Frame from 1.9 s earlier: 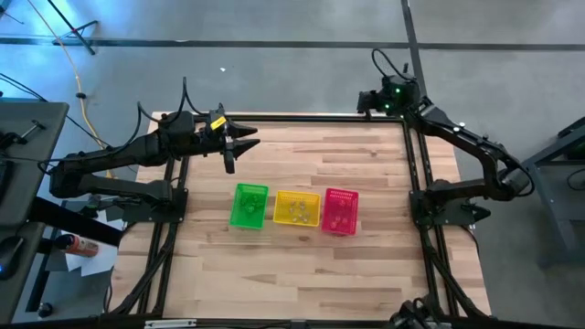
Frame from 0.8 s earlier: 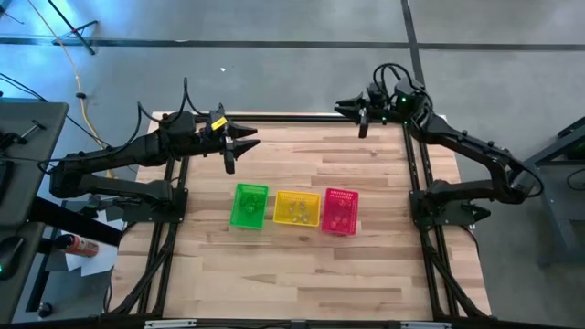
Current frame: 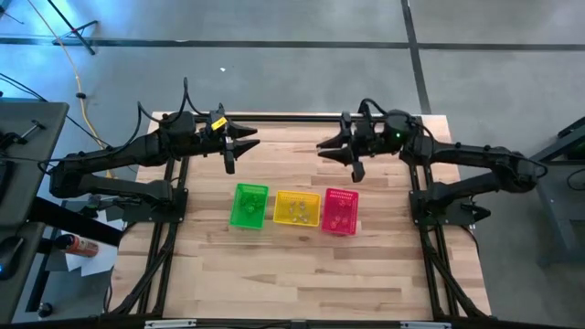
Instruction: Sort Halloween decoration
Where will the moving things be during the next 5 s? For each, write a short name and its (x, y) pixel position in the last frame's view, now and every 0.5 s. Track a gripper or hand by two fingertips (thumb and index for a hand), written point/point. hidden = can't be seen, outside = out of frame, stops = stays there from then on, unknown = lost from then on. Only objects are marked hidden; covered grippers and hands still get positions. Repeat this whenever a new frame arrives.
robot's right gripper: (318, 151)/(317, 147) (316, 160)/(315, 156) (315, 151)/(315, 146) (314, 163)/(314, 159) (311, 175)/(311, 171) (299, 180)/(299, 176) (298, 195)/(298, 191) (306, 203)/(306, 199) (306, 208)/(307, 204) stops

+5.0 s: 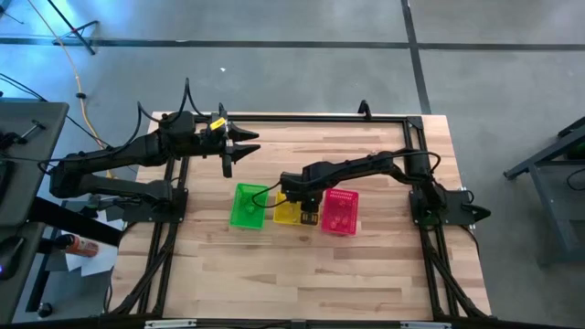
robot's right gripper: (308, 209)/(308, 206) (307, 210)/(307, 207) (307, 212)/(308, 206) (307, 216)/(308, 206) (306, 216)/(308, 206) (303, 214)/(304, 204) (294, 195)/(295, 184) (292, 168)/(293, 155) (304, 161)/(305, 148) (306, 161)/(307, 148) (307, 157)/(309, 145)

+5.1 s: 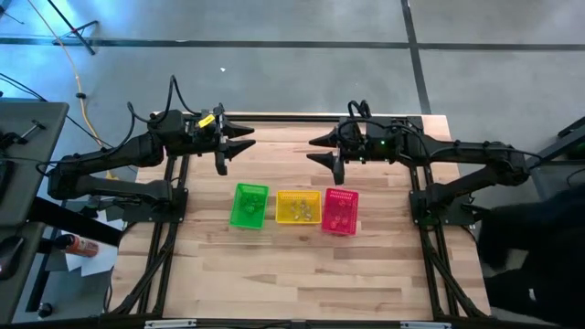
passerby's left hand (as seen): outside outside outside (531, 169)/(525, 167) (529, 166)/(524, 163) (525, 149)/(519, 147) (525, 125)/(516, 131) outside outside (407, 17)/(395, 13) (386, 21)/(377, 26)
passerby's right hand (as seen): outside outside outside outside outside outside (567, 242)/(571, 249) (532, 159)/(536, 170) (527, 97)/(527, 106) (499, 52)/(502, 60) (463, 28)/(466, 36)
robot's right gripper: (307, 156)/(310, 144) (308, 151)/(311, 139) (326, 132)/(336, 126) (357, 128)/(369, 127) (371, 141)/(382, 140) (376, 147)/(386, 149) (374, 149)/(382, 155) (371, 149)/(378, 157) (372, 153)/(378, 159) (372, 157)/(374, 160) (370, 156)/(373, 158)

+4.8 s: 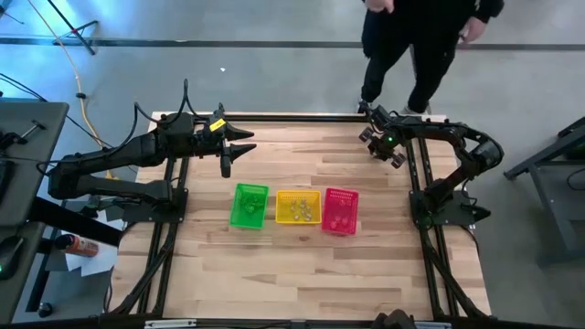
passerby's left hand (as seen): (391, 12)/(379, 11) (377, 35)/(374, 49) outside outside outside (409, 12)/(412, 17) (409, 18)/(413, 24) (407, 25)/(412, 30) (391, 22)/(394, 27) (366, 10)/(364, 15) (388, 24)/(384, 29)
passerby's right hand (as seen): (460, 36)/(463, 43) (468, 17)/(472, 25) (465, 11)/(468, 19) (463, 7)/(467, 15) (461, 9)/(463, 17) (457, 12)/(459, 19) (459, 23)/(460, 30) (463, 27)/(465, 34) (455, 26)/(457, 34) (451, 38)/(452, 46) (495, 51)/(494, 58)
robot's right gripper: (370, 157)/(373, 159) (368, 152)/(371, 154) (346, 126)/(348, 127) (333, 106)/(334, 106) (325, 141)/(325, 137) (325, 142)/(324, 138) (318, 152)/(318, 148) (299, 175)/(298, 171) (288, 199)/(288, 195) (301, 199)/(300, 196) (327, 195)/(326, 191)

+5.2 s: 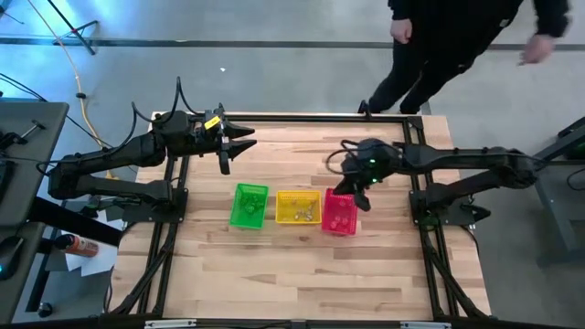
passerby's left hand (as seen): (409, 37)/(404, 43) (380, 43)/(375, 49) (388, 50)/(382, 56) (420, 59)/(413, 65) (446, 66)/(439, 71) outside outside outside outside outside outside
passerby's right hand (as seen): (522, 57)/(519, 65) (516, 72)/(502, 82) (519, 91)/(504, 101) (528, 111)/(520, 121) (535, 128)/(533, 137) outside outside (560, 255)/(563, 278) outside outside outside
robot's left gripper: (254, 132)/(257, 141) (255, 135)/(257, 144) (257, 147)/(258, 156) (252, 154)/(252, 162) (247, 165)/(247, 166) (243, 173)/(243, 173) (235, 173)/(235, 173) stops
robot's right gripper: (333, 193)/(333, 193) (337, 164)/(337, 164) (335, 166)/(335, 166) (335, 167)/(335, 167) (335, 161)/(335, 161) (336, 162)/(336, 162) (347, 166)/(347, 166) (352, 178)/(352, 178) (365, 184)/(365, 184) (370, 189)/(370, 189) (365, 193)/(365, 193)

